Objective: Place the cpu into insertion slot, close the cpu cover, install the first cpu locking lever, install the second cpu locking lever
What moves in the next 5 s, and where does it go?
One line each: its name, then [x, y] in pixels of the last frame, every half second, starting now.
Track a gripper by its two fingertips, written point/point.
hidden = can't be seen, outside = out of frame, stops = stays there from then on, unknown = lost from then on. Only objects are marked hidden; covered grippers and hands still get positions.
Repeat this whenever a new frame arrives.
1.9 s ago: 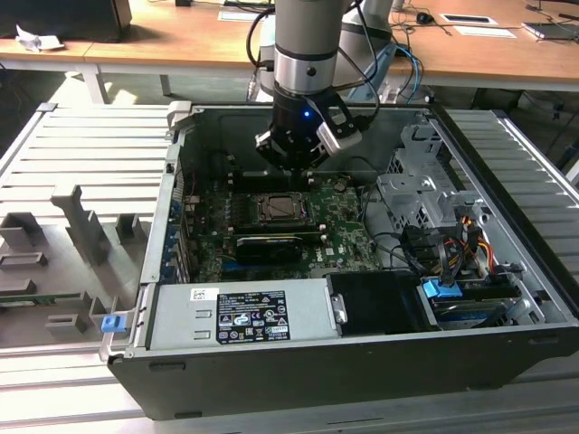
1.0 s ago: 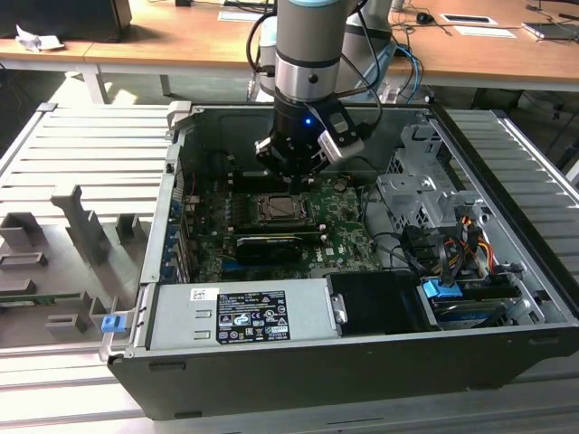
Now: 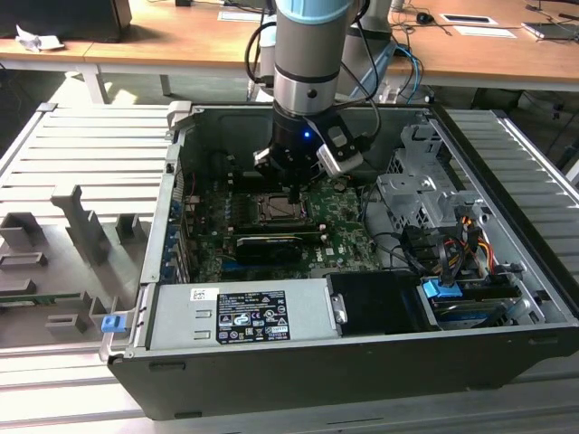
gripper: [293, 203]/[293, 203] [293, 204]/[293, 204] [293, 211]/[293, 211] [283, 213]/[283, 214] [272, 216]/[272, 217] [270, 218]/[269, 218] [268, 217]/[267, 217] [266, 219]/[266, 219] [263, 220]/[263, 220] [261, 223]/[261, 223] [259, 226]/[259, 226]

